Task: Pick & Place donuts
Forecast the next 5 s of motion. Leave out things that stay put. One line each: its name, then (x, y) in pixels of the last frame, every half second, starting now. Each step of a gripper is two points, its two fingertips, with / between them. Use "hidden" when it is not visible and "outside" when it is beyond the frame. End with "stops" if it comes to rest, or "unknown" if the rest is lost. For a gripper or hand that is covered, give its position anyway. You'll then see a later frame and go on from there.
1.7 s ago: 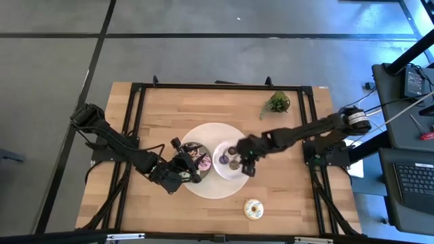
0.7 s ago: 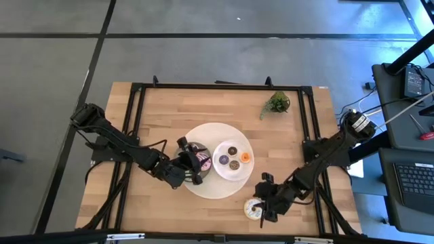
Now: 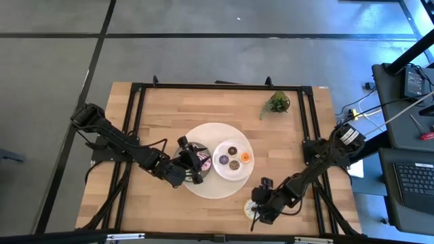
white frosted donut with sprinkles: (254, 209) (244, 185) (234, 160) (224, 135) (220, 133) (217, 134) (210, 140) (202, 148) (194, 155) (185, 162) (182, 161)
robot's left gripper: (208, 149)/(210, 156) (208, 149)/(210, 156) (208, 151)/(211, 158) (206, 138)/(210, 144) (208, 132)/(215, 141) (208, 128)/(216, 138) (211, 132)/(214, 137) (212, 134)/(213, 135) (192, 150)/(193, 150) (177, 161)/(177, 162) (179, 162)/(179, 162)
robot's right gripper: (255, 210)/(256, 199) (255, 203)/(255, 199) (234, 154)/(235, 152) (228, 133)/(230, 131) (223, 131)/(224, 128) (220, 133)/(222, 131) (220, 133)/(221, 131) (221, 136)/(224, 130) (239, 136)/(245, 126) stops

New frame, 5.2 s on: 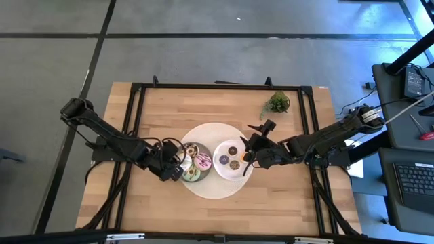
robot's left gripper: (179, 161)/(180, 162) (181, 161)/(181, 162) (180, 160)/(182, 162) (177, 162)/(182, 167) (171, 159)/(177, 164) (174, 153)/(179, 159) (182, 149)/(186, 156) (201, 155)/(200, 164) (182, 139)/(180, 147) (172, 131)/(171, 139) (169, 129)/(169, 137)
robot's right gripper: (241, 136)/(248, 126) (241, 136)/(248, 126) (241, 137)/(247, 126) (240, 139)/(246, 128) (240, 139)/(246, 128) (243, 139)/(249, 128) (251, 152)/(256, 142) (247, 162)/(247, 150) (265, 151)/(265, 139) (279, 146)/(278, 134) (281, 144)/(280, 132)

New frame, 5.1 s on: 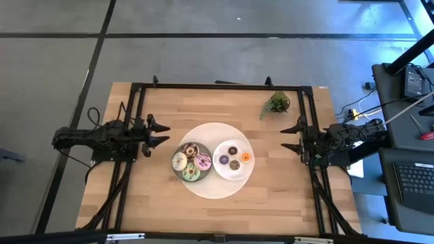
robot's right gripper: (281, 144)/(280, 132) (278, 146)/(277, 134) (276, 146)/(276, 135) (274, 147)/(274, 135) stops

